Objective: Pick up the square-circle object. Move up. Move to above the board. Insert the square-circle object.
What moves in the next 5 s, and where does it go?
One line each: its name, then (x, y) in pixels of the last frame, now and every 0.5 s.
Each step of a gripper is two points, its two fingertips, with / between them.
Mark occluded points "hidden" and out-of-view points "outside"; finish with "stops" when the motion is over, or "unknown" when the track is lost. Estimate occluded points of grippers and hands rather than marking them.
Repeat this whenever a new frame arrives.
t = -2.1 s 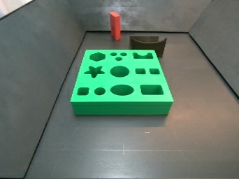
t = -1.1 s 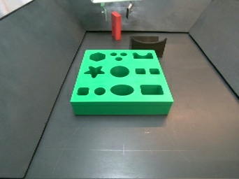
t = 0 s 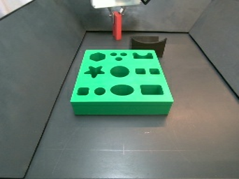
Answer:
red square-circle peg: (117, 25) (116, 26) (117, 23) (118, 15) (117, 3) (118, 0) hidden (114, 0) (113, 0) (110, 0) (107, 4)
gripper: (122, 22)/(112, 23) (120, 22)/(112, 23) (121, 20)/(113, 21) (122, 9)/(114, 10) outside outside outside outside outside outside outside

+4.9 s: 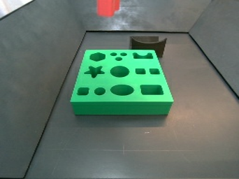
red square-circle peg: (108, 0) (102, 18) (95, 40) (94, 48) (95, 57) (85, 64) (83, 70) (87, 73) (87, 76) (79, 83) (76, 88)
green shape-sorting board: (121, 79) (121, 79) (121, 79) (121, 79) (121, 79) (121, 79) (121, 79) (121, 79) (119, 79) (112, 79) (108, 81)
gripper: outside (116, 9)/(99, 5) (105, 38)/(95, 31) (101, 49)/(97, 40) (99, 59)/(100, 50) (88, 65)/(91, 56) (87, 73)/(88, 64) (90, 74)/(91, 65) (93, 77)/(94, 67) (82, 85)/(85, 76) (79, 90)/(82, 80)

